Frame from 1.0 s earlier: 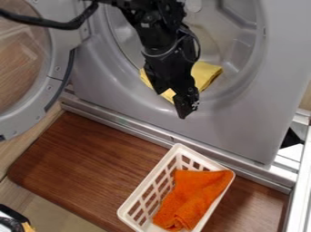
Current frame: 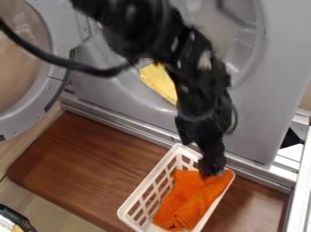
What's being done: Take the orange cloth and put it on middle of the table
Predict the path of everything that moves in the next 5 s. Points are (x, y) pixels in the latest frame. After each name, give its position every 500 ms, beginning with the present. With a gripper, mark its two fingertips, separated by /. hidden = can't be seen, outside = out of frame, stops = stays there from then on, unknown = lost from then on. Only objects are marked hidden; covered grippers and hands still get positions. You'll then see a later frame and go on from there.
orange cloth: (191, 198) (191, 198) (191, 198) (192, 196) (195, 181) (198, 165) (162, 149) (122, 139) (107, 150) (96, 156) (99, 158)
black robot gripper: (185, 144)/(206, 177) (172, 171)/(193, 204) (181, 185)/(199, 214) (193, 202)/(198, 207) (193, 187)/(199, 192) (192, 172)/(199, 176) (154, 155)/(161, 159) (114, 142)/(121, 146) (102, 151)/(108, 152) (96, 155)/(102, 157) (101, 153)/(113, 162)

